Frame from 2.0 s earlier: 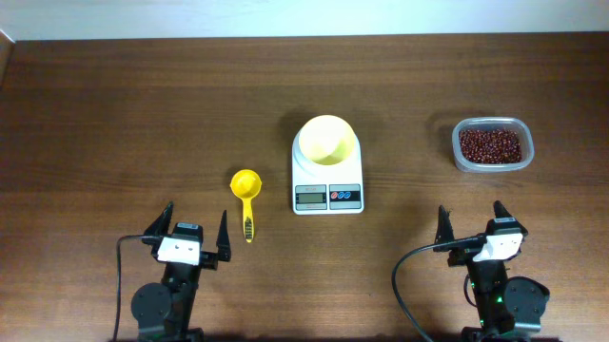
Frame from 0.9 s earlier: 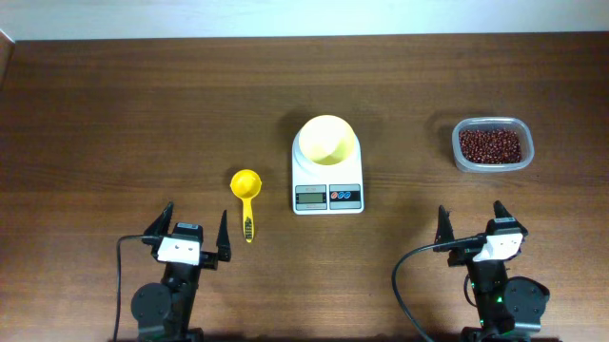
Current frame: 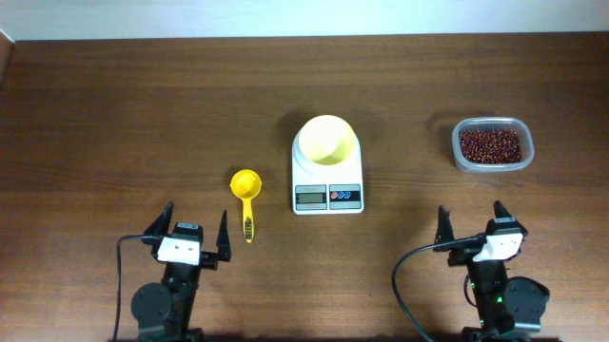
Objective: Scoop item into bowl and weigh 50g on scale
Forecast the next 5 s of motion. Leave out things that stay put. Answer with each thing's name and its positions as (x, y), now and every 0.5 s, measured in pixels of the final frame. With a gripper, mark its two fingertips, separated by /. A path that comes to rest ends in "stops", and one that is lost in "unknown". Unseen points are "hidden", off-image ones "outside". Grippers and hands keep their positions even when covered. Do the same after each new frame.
yellow measuring scoop: (246, 198) (246, 198) (246, 198) (246, 198) (246, 198) (246, 198) (246, 198) (246, 198) (246, 198) (244, 198) (242, 151)
robot's left gripper: (175, 205)/(225, 212) (175, 205)/(225, 212) (173, 202)/(224, 209) (158, 168)/(212, 177) (185, 156)/(227, 159) (204, 167)/(243, 171) (219, 172)/(256, 180) (219, 180)/(256, 188) (220, 180)/(256, 188) (238, 185)/(238, 185) (228, 146)/(229, 145)

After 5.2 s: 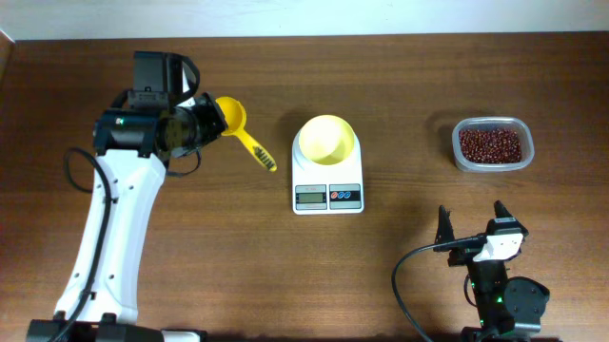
yellow measuring scoop: (241, 127) (278, 126) (275, 118) (276, 115) (289, 119) (306, 124) (312, 124) (315, 123) (320, 123) (323, 124) (355, 127)
robot's left gripper: (220, 128)/(220, 127) (251, 136)/(252, 136) (250, 127)/(250, 127) (250, 124)/(250, 123) (250, 124)/(250, 123) (280, 135)/(280, 135) (290, 138)/(290, 138) (292, 139)/(292, 139) (299, 142)/(299, 142) (294, 156)/(305, 128) (291, 162)/(309, 115)
robot's right gripper: (443, 207)/(495, 203) (443, 207)/(495, 203) (446, 204)/(496, 202) (426, 160)/(466, 158) (351, 142)/(361, 149) (326, 137)/(334, 133) (328, 134)/(334, 131) (329, 128)/(336, 125) (326, 129)/(329, 128) (328, 127)/(328, 127) (331, 125)/(331, 125)

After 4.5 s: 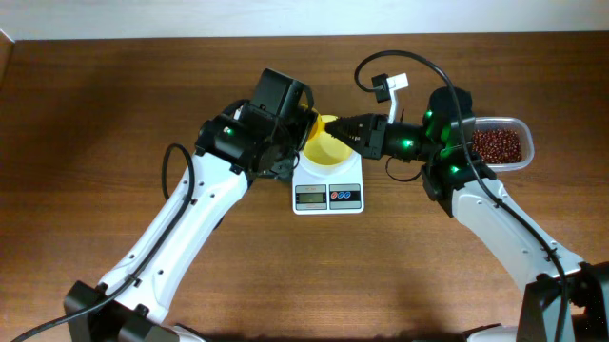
yellow measuring scoop: (324, 124) (358, 127) (392, 129) (420, 136) (445, 144) (469, 152) (478, 148) (488, 147) (497, 148) hidden hidden
robot's left gripper: (292, 162)/(307, 122) (291, 161)/(308, 114) (260, 160)/(277, 111) (250, 154)/(275, 109) (273, 150)/(273, 150) (323, 187)/(323, 187) (327, 188)/(327, 188) (331, 197)/(331, 197) (342, 201)/(342, 201) (340, 197)/(340, 197) (335, 198)/(335, 198)
robot's right gripper: (328, 127)/(328, 127) (332, 124)/(332, 124) (363, 131)/(363, 131) (463, 151)/(463, 151) (467, 150)/(467, 150) (464, 158)/(464, 158) (468, 158)/(468, 158) (486, 156)/(487, 156) (490, 157)/(490, 157) (490, 161)/(490, 161) (494, 166)/(494, 166)

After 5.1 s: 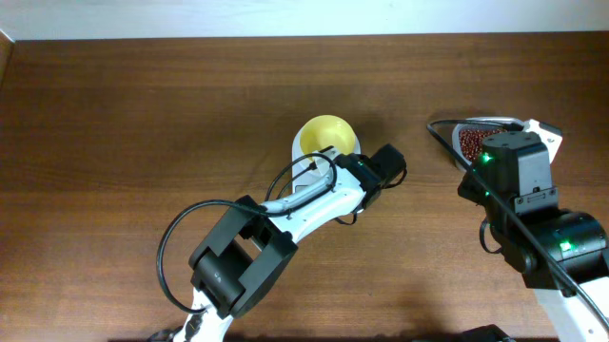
robot's left gripper: (336, 197)/(336, 197) (338, 195)/(338, 195) (337, 194)/(337, 194) (336, 194)/(336, 194) (337, 194)/(337, 194) (337, 195)/(337, 195) (337, 194)/(337, 194) (336, 194)/(336, 194) (337, 185)/(337, 185) (305, 156)/(305, 156) (327, 182)/(327, 182)
robot's right gripper: (494, 166)/(494, 166) (494, 169)/(494, 169) (494, 169)/(494, 169) (494, 171)/(494, 171) (494, 171)/(494, 171) (494, 171)/(494, 171) (494, 171)/(494, 171) (494, 172)/(494, 172) (495, 176)/(495, 176) (489, 169)/(489, 169) (508, 181)/(509, 181)

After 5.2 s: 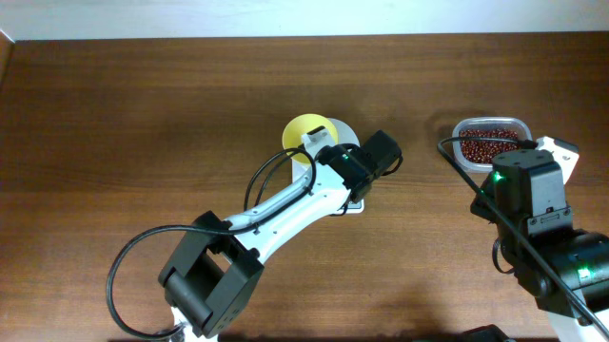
yellow bowl: (309, 138) (309, 138) (309, 138) (309, 138) (314, 142) (319, 144) (324, 146) stops
robot's left gripper: (325, 178)/(325, 178) (331, 155)/(331, 155) (312, 129)/(312, 129) (318, 147)/(318, 147) (331, 154)/(331, 154) (344, 146)/(344, 146) (344, 140)/(344, 140) (344, 138)/(344, 138) (338, 134)/(338, 134) (333, 128)/(333, 128) (331, 122)/(331, 122)

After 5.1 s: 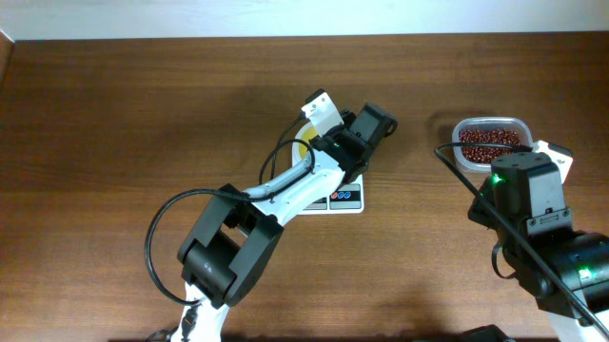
robot's left gripper: (331, 122)/(331, 122) (328, 118)/(328, 118) (326, 108)/(326, 108) (309, 100)/(309, 100) (296, 170)/(296, 170) (318, 189)/(318, 189) (332, 184)/(332, 184) (331, 176)/(331, 176) (333, 189)/(333, 189) (332, 195)/(332, 195) (334, 198)/(334, 198)

